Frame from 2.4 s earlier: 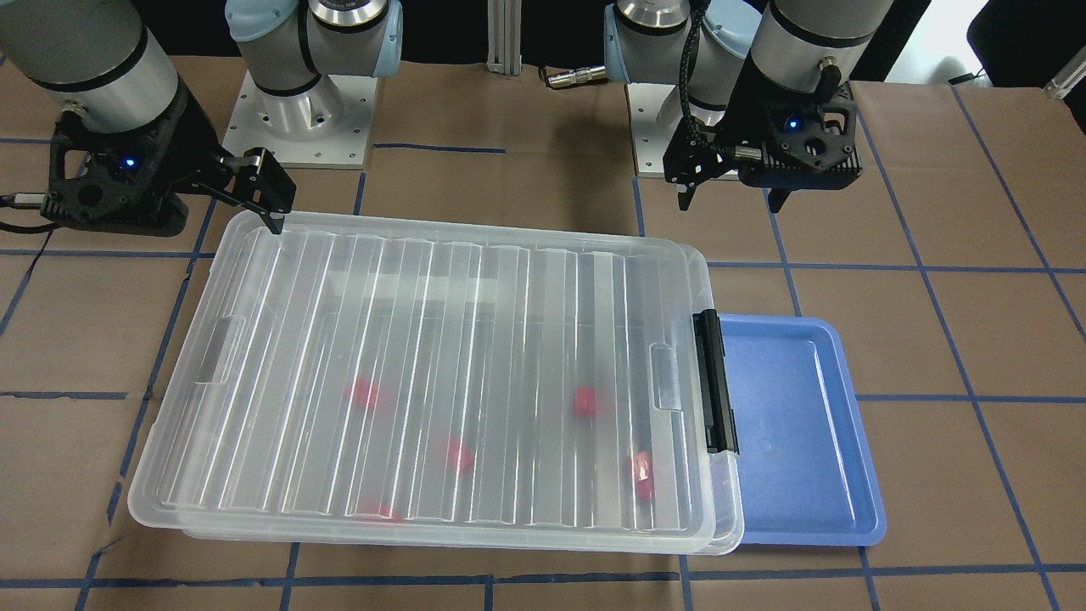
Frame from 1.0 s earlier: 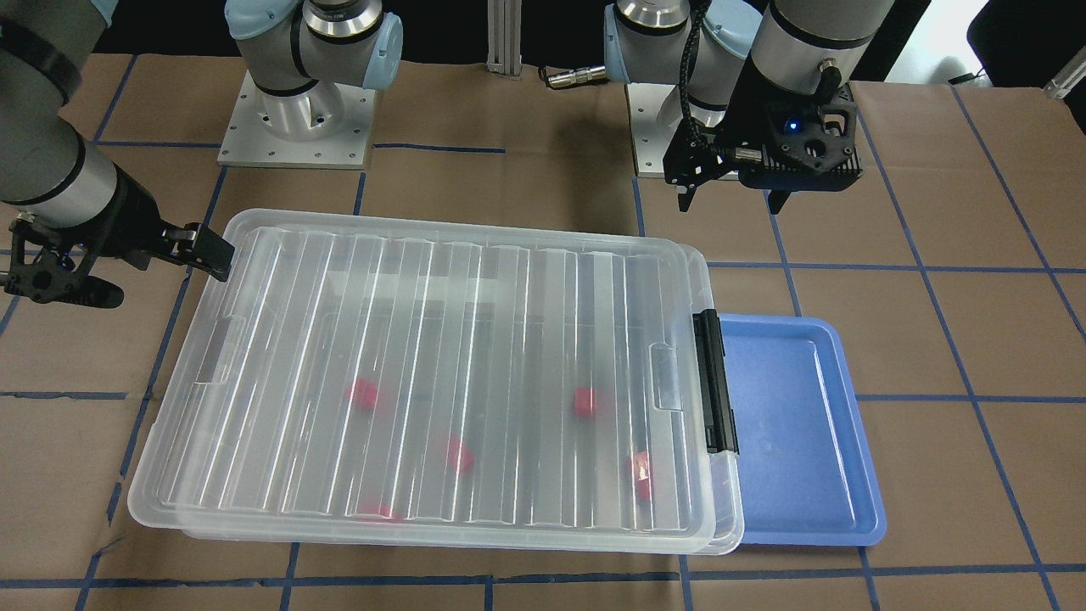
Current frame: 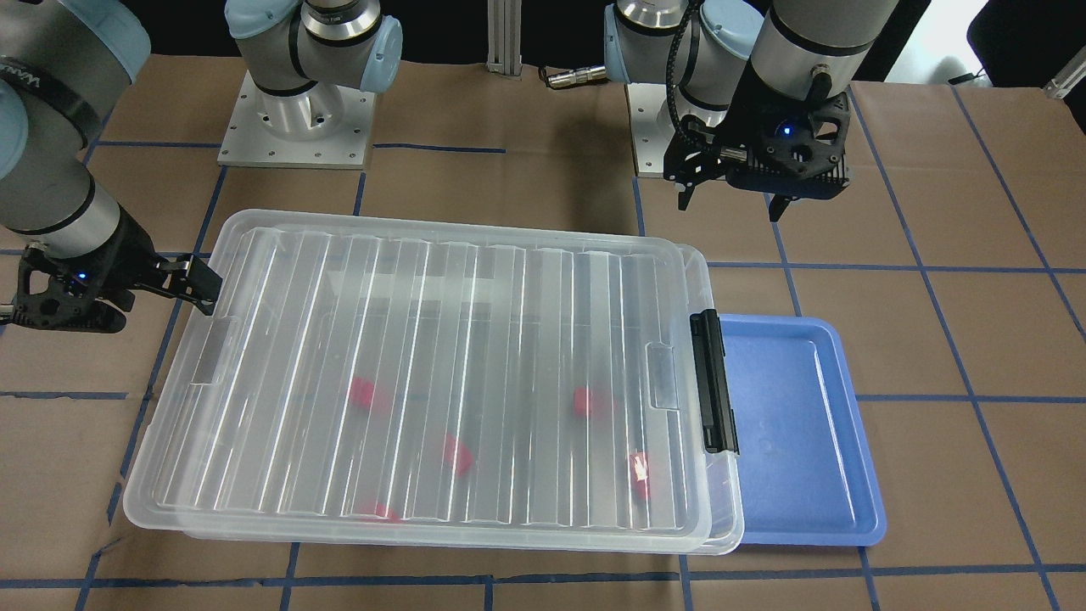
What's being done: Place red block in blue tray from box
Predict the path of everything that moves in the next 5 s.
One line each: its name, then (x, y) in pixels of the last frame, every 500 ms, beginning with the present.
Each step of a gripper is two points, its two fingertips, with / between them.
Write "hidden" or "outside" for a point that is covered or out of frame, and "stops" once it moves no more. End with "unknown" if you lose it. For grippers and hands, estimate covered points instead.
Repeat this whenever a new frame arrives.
clear plastic box lid: (436, 375) (397, 373) (357, 372) (318, 370) (277, 368) (237, 365) stops
red block: (592, 402) (592, 402) (592, 402) (592, 402) (592, 402) (592, 402) (592, 402) (590, 405) (606, 396) (639, 373) (702, 353)
robot's left gripper: (766, 216)/(684, 206) (758, 240)/(682, 209) (741, 284)/(687, 229) (714, 338)/(682, 273) (640, 393)/(623, 327) (600, 424)/(591, 361) (599, 428)/(591, 369) (595, 434)/(589, 377) (592, 423)/(590, 400) (623, 408)/(618, 384) (708, 357)/(697, 332)
robot's right gripper: (210, 308)/(135, 304) (195, 310)/(120, 306) (163, 306)/(87, 305) (105, 296)/(28, 293) (46, 285)/outside (4, 268)/outside outside outside outside (159, 227)/(75, 200) (255, 224)/(172, 197)

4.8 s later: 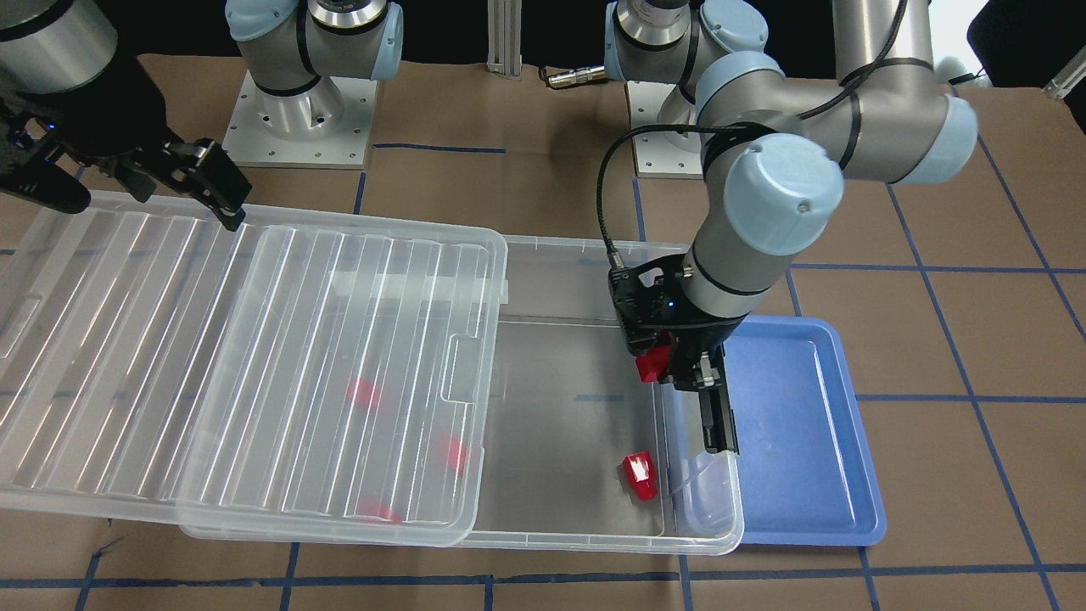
clear plastic box lid: (233, 365) (233, 365) (233, 365) (233, 365) (233, 365) (233, 365) (233, 365) (236, 365) (254, 368) (273, 371) (291, 375)
red block: (657, 362) (751, 343) (784, 357) (781, 389) (777, 422) stops
robot's left gripper: (662, 380)/(654, 356) (762, 350)/(749, 325) (815, 372)/(807, 347) (804, 416)/(799, 392) (784, 435)/(780, 412) (792, 447)/(780, 392) (794, 378)/(773, 311) (797, 287)/(766, 219) (801, 270)/(743, 214) (772, 257)/(695, 224) (772, 234)/(690, 221)
robot's right gripper: (228, 224)/(146, 197) (260, 226)/(177, 199) (211, 233)/(122, 212) (45, 236)/outside outside outside outside outside (6, 306)/outside (25, 305)/outside (41, 305)/outside

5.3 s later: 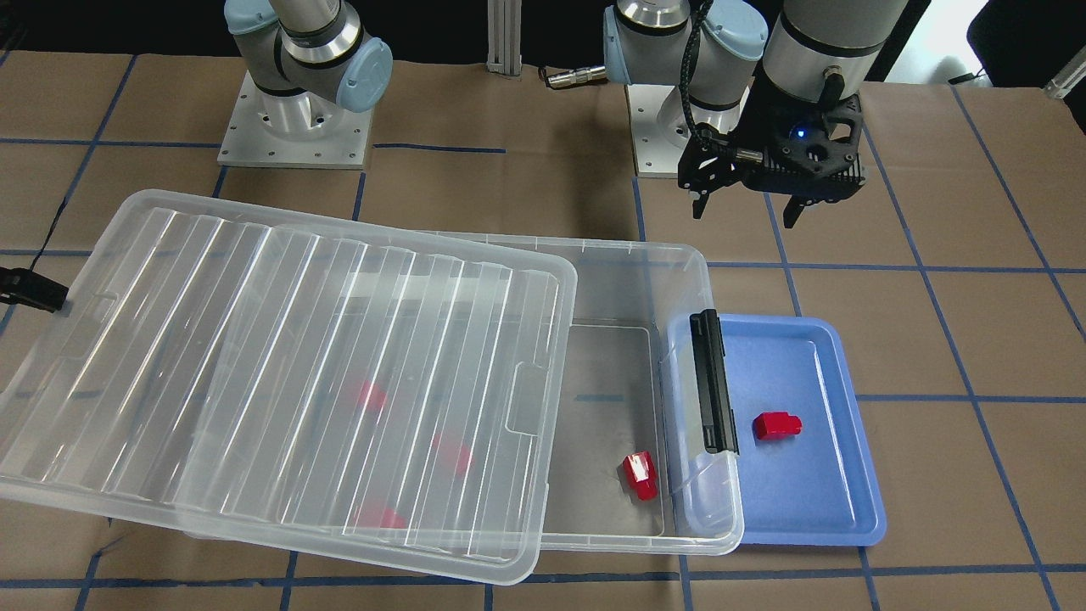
clear plastic box lid: (300, 377) (307, 374) (323, 372) (344, 369) (363, 367) (384, 365) (412, 365) (434, 365) stops
robot's right gripper: (61, 307)/outside (66, 318)/outside (67, 332)/outside (91, 339)/(10, 341) (114, 343)/(35, 342) (134, 340)/(59, 331) (168, 338)/(96, 325) (180, 337)/(107, 323) (156, 330)/(77, 316) (158, 290)/(70, 273) (259, 272)/(169, 255)

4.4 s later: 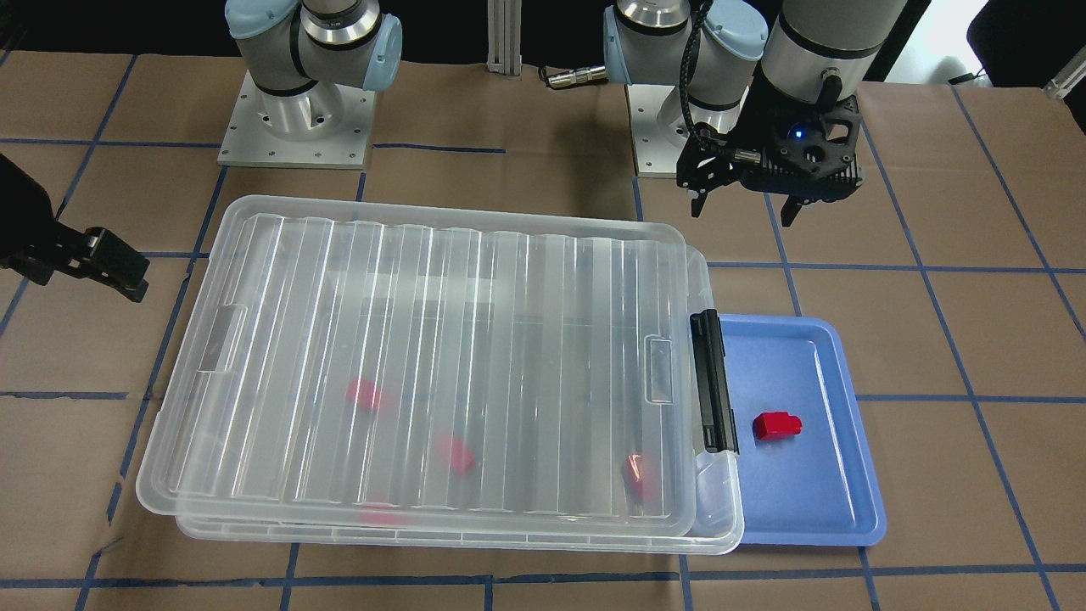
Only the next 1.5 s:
robot's right gripper: (145, 295)/(58, 278) (248, 275)/(158, 257) (272, 259)/(182, 243) (275, 239)/(187, 223)

